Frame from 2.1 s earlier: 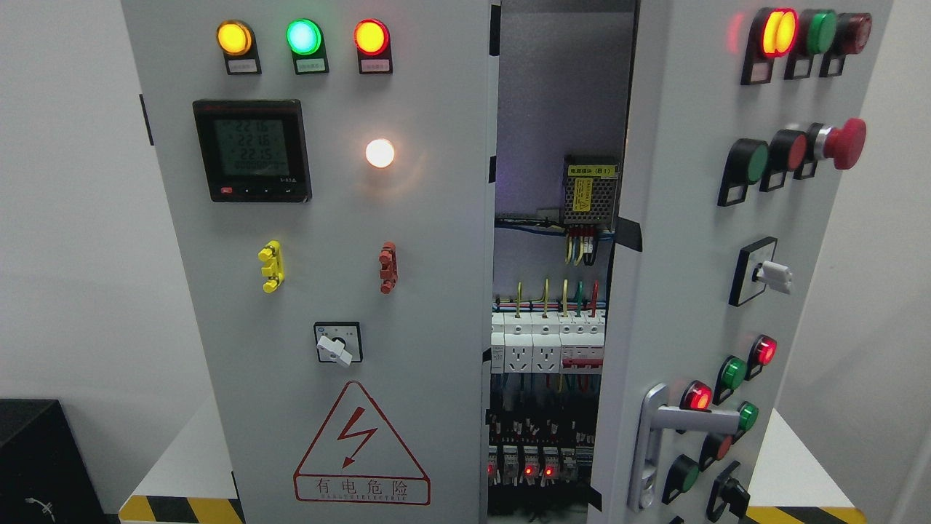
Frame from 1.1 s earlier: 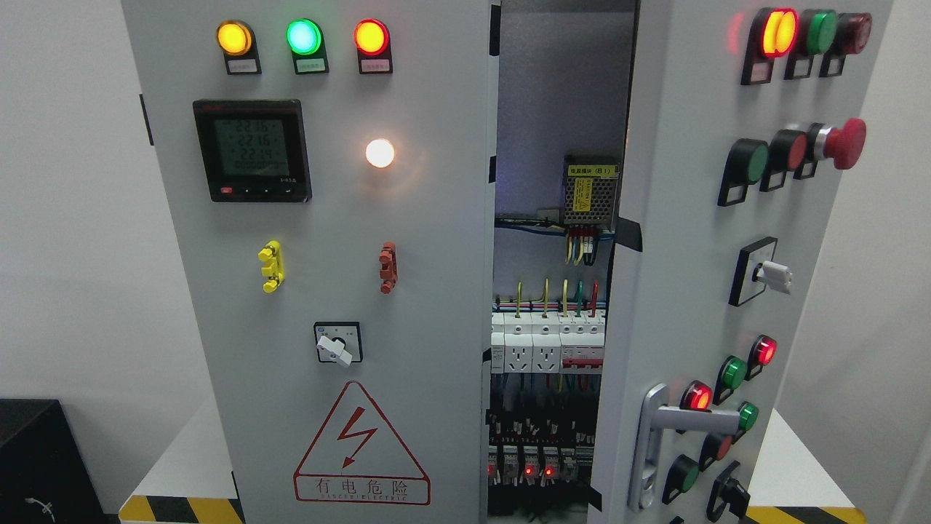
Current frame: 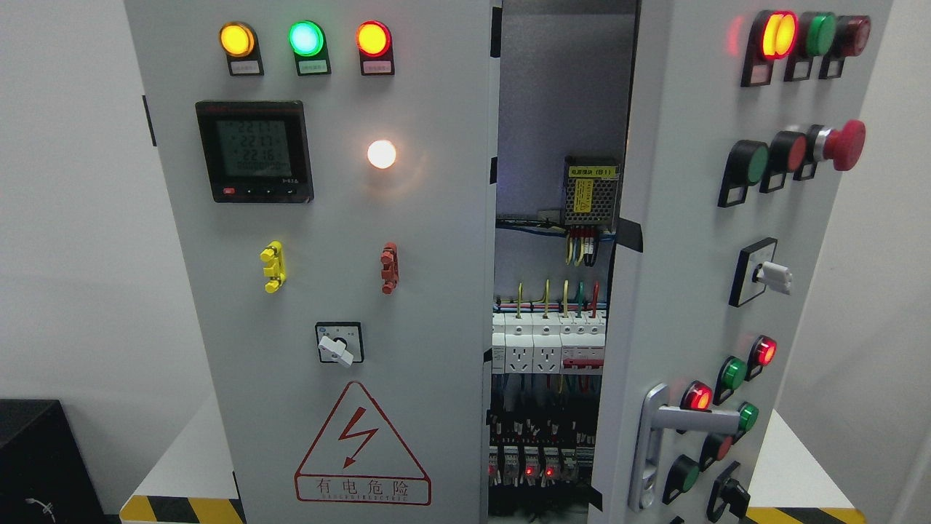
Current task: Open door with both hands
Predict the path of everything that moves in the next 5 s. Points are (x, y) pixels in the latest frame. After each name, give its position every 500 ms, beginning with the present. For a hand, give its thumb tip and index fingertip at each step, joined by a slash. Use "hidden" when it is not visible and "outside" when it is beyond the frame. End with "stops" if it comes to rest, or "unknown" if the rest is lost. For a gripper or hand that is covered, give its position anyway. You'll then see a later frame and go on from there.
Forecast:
grey cabinet door with buttons and handle: (724, 250) (724, 250) (724, 250) (724, 250) (724, 250) (724, 250) (724, 250) (724, 250) (736, 250) (756, 250) (809, 259)
left robot hand: outside outside outside outside (51, 269)/(93, 282) (117, 251)/(210, 279) (166, 237)/(338, 288) (329, 207)/(476, 270) (467, 191)/(592, 260) (588, 185)/(693, 258) (744, 208)/(820, 285)

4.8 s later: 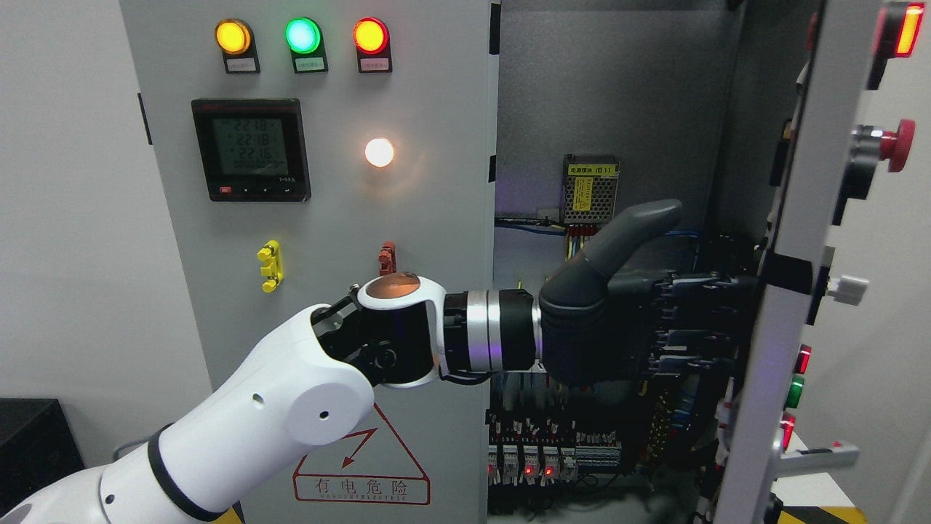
grey cabinet door with buttons and handle: (794, 256) (834, 262) (854, 267) (859, 270) stops
left robot hand: (678, 210)/(778, 282) (849, 206)/(886, 289) (927, 228)/(930, 311) (930, 305)/(930, 368) (930, 355)/(930, 408) (930, 301)/(930, 369) outside outside outside outside outside

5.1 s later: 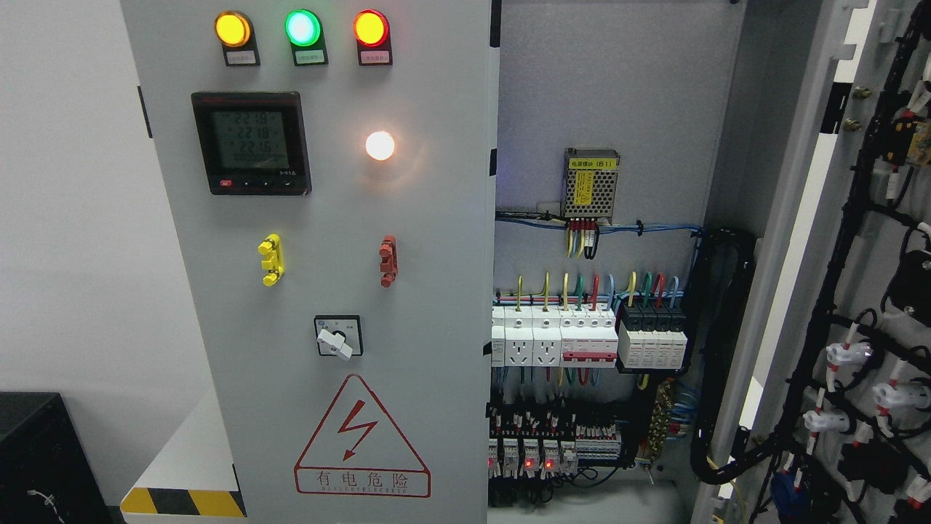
right robot hand: outside outside (695, 523)/(658, 453) (657, 417)/(619, 344) (632, 326)/(590, 262) (601, 289)/(559, 237) (583, 278)/(546, 244) (568, 277)/(529, 253) (564, 266)/(524, 249) (558, 260)/(509, 247) (555, 254)/(500, 243)

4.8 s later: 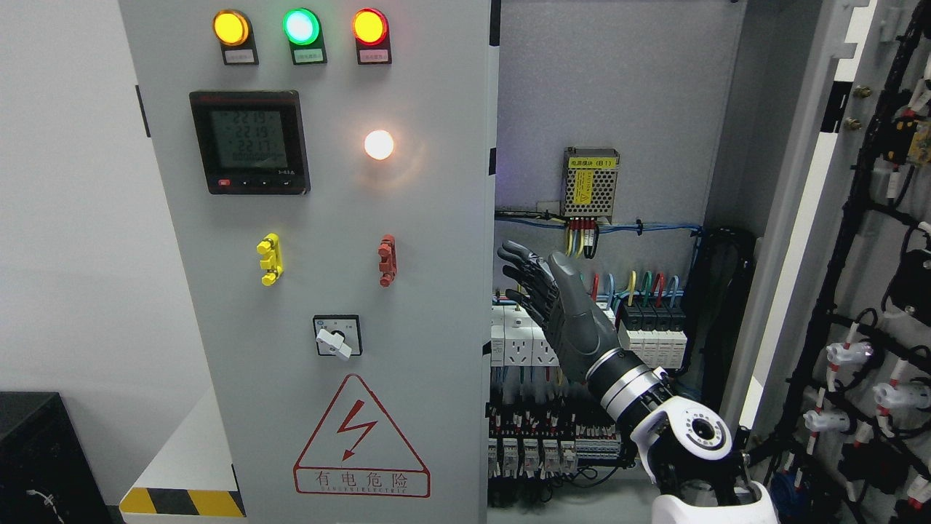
grey cabinet door with meter and warning sign: (323, 253) (323, 253) (323, 253) (323, 253) (323, 253) (323, 253) (322, 253) (321, 253) (321, 253) (313, 253) (299, 253)
right robot hand: (556, 255)/(505, 243) (554, 252)/(493, 242) (552, 251)/(484, 242) (550, 252)/(479, 245) (547, 253)/(475, 247) (548, 252)/(474, 248) (550, 250)/(474, 248) (551, 249)/(474, 249) (554, 250)/(474, 249) (552, 250)/(468, 251) (548, 269)/(462, 270)

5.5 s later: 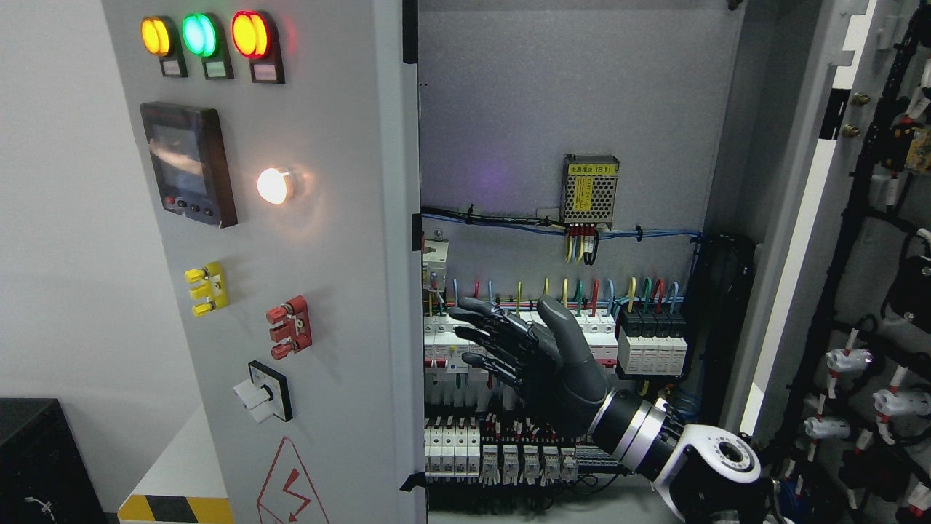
grey cabinet door with meter and warning sign: (282, 253) (281, 253) (279, 253) (268, 253) (211, 255) (149, 257) (109, 261) (99, 265) (90, 268) stops
right robot hand: (544, 301)/(460, 301) (522, 345)/(421, 344) (485, 388)/(393, 393) (442, 433)/(360, 440) (384, 481)/(299, 488) (346, 511)/(262, 523) outside outside outside outside outside

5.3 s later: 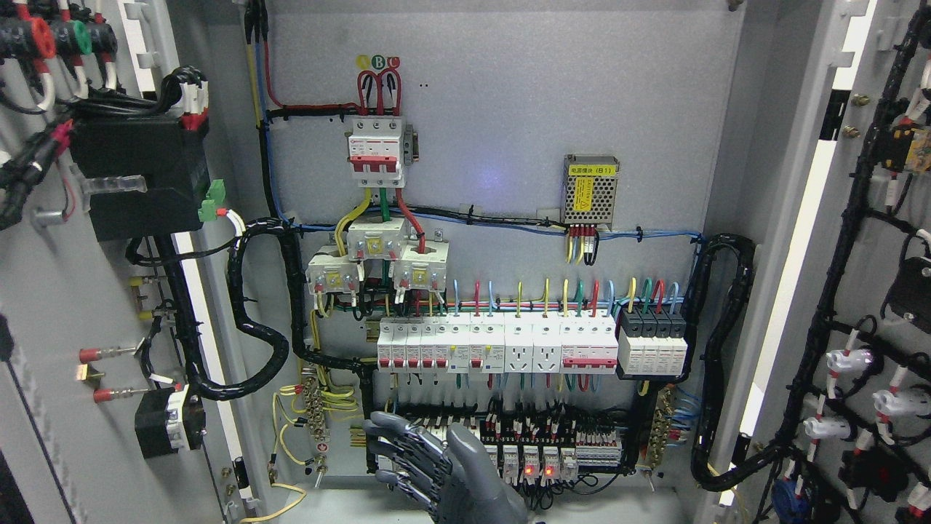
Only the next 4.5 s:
left robot hand: outside outside outside outside (313, 492)/(259, 507) (214, 478)/(179, 468) (134, 466)/(113, 437) outside outside outside
right robot hand: (452, 428)/(372, 416) (508, 468)/(455, 451) (590, 484)/(557, 466) (700, 459)/(678, 454) (755, 437)/(740, 448) outside outside outside outside outside

